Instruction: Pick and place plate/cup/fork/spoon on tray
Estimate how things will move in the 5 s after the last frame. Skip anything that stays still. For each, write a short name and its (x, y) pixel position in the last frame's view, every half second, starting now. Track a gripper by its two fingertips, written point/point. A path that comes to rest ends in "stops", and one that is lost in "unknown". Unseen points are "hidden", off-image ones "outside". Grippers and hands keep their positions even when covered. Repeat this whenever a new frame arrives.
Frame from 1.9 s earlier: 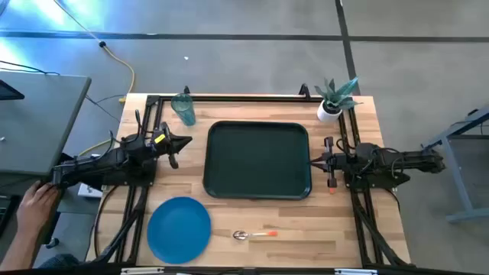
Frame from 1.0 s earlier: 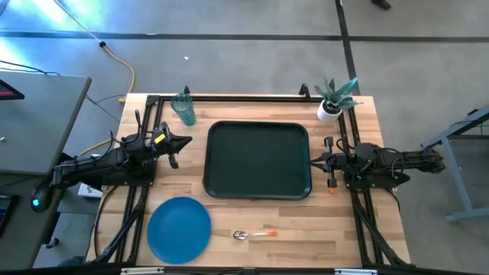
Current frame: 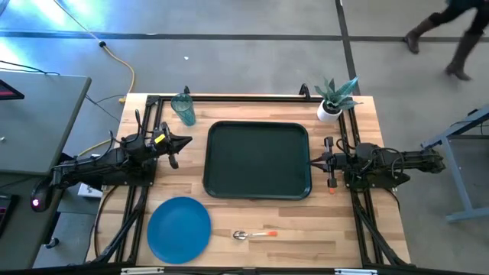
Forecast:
robot's left gripper: (192, 138)/(192, 139) (192, 138)/(192, 139) (192, 138)/(192, 138) (188, 134)/(188, 134) (191, 127)/(191, 128) (197, 126)/(197, 126) (212, 142)/(213, 145) (212, 147)/(213, 151) (211, 159)/(211, 162) (208, 168)/(208, 171) (198, 184)/(199, 187)
robot's right gripper: (307, 163)/(307, 163) (307, 163)/(307, 163) (307, 163)/(307, 163) (308, 161)/(308, 161) (312, 144)/(312, 144) (309, 141)/(310, 136) (302, 147)/(304, 141) (301, 140)/(303, 135) (299, 131)/(302, 127) (292, 135)/(295, 131) (284, 131)/(288, 126)

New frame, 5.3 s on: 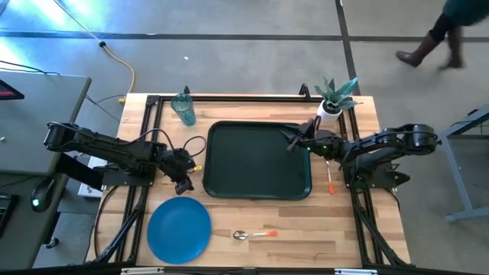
blue plate: (179, 230) (179, 230) (179, 230) (183, 231) (193, 234) (203, 237) (246, 173) (256, 157) stops
robot's left gripper: (191, 184)/(193, 189) (184, 188)/(186, 194) (184, 195)/(185, 201) (180, 201)/(182, 207) (178, 210)/(178, 210) (196, 205)/(196, 206) (228, 146)/(228, 147) (233, 145)/(234, 146) (233, 139)/(235, 143) (220, 125)/(223, 130) (187, 88)/(192, 93)
robot's right gripper: (279, 131)/(283, 126) (278, 130)/(282, 125) (277, 132)/(280, 127) (276, 134)/(279, 129) (274, 137)/(277, 131) (276, 134)/(279, 128) (287, 127)/(291, 122) (289, 126)/(294, 121) stops

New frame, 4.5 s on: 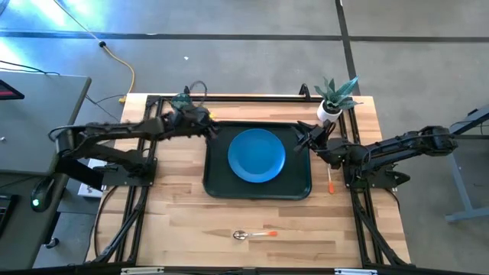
translucent teal cup: (183, 109) (183, 109) (183, 111) (185, 129) (186, 148) (185, 162) (182, 161) (182, 162) (176, 163) (173, 158) (187, 133)
robot's left gripper: (218, 123)/(222, 128) (185, 88)/(190, 93) (169, 91)/(175, 95) (176, 102)/(178, 104) (175, 101)/(177, 103) (185, 109)/(187, 111) (197, 128)/(198, 132) (192, 142)/(194, 149) (185, 151)/(186, 157) (182, 156)/(182, 156) (197, 132)/(197, 132)
robot's right gripper: (292, 126)/(297, 122) (292, 127)/(297, 122) (290, 129)/(295, 124) (290, 131)/(295, 126) (290, 132)/(294, 127) (287, 134)/(292, 129) (283, 141)/(286, 136) stops

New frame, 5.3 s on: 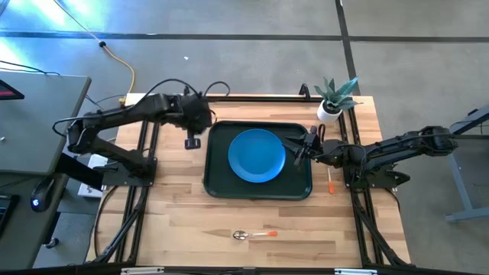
translucent teal cup: (195, 120) (215, 132) (220, 132) (222, 127) (223, 124) stops
robot's left gripper: (203, 128)/(203, 128) (218, 137)/(218, 138) (223, 136)/(223, 136) (226, 132)/(227, 135) (228, 126)/(230, 132) (227, 124)/(230, 132) (223, 117)/(226, 126) (187, 96)/(195, 102) (199, 130)/(206, 135) (206, 143)/(212, 148) (211, 149)/(217, 155)
robot's right gripper: (282, 144)/(285, 138) (282, 143)/(285, 138) (283, 140)/(286, 135) (283, 138)/(287, 133) (283, 139)/(287, 134) (284, 138)/(288, 133) (285, 137)/(288, 133) (291, 130)/(296, 126) (298, 128)/(303, 126) (310, 134)/(313, 133) (327, 144)/(332, 144)

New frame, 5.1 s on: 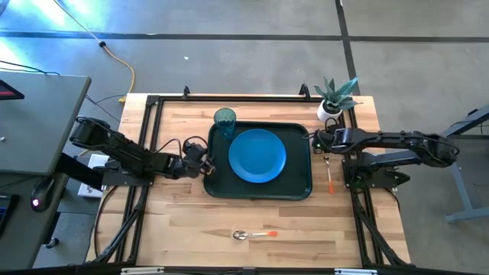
fork with orange handle: (329, 174) (332, 176) (335, 177) (334, 178) (331, 174) (325, 161) (311, 149) (291, 146) (269, 144) (257, 147) (243, 156)
robot's left gripper: (212, 150)/(218, 155) (214, 151)/(219, 157) (215, 153)/(220, 160) (216, 155)/(221, 161) (216, 155)/(220, 161) (217, 156)/(222, 162) (217, 156)/(221, 162) (220, 157)/(224, 164) (225, 159)/(229, 167) (230, 166)/(234, 175) (234, 167)/(239, 175)
robot's right gripper: (328, 145)/(334, 144) (324, 149)/(329, 148) (324, 163)/(331, 160) (327, 172)/(333, 169) (326, 169)/(326, 169) (321, 155)/(321, 155) (310, 141)/(310, 141) (287, 140)/(287, 140) (267, 139)/(267, 139) (258, 141)/(258, 141) (243, 149)/(243, 149)

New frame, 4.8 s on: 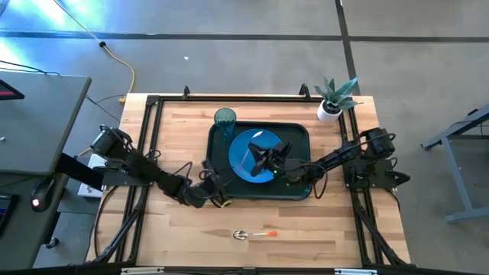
fork with orange handle: (248, 150) (237, 163) (232, 171) (238, 173) (266, 159) (265, 160) (263, 162) stops
robot's left gripper: (234, 168)/(238, 177) (234, 168)/(238, 175) (234, 170)/(235, 171) (237, 175)/(237, 175) (228, 174)/(228, 174) stops
robot's right gripper: (249, 145)/(249, 145) (235, 160)/(235, 160) (234, 164)/(235, 164) (238, 163)/(241, 159) (252, 159)/(260, 154) (252, 158)/(257, 154) (251, 165)/(252, 160) (264, 161)/(263, 156) (263, 163)/(261, 158) (261, 166)/(259, 161) (261, 167)/(261, 165)

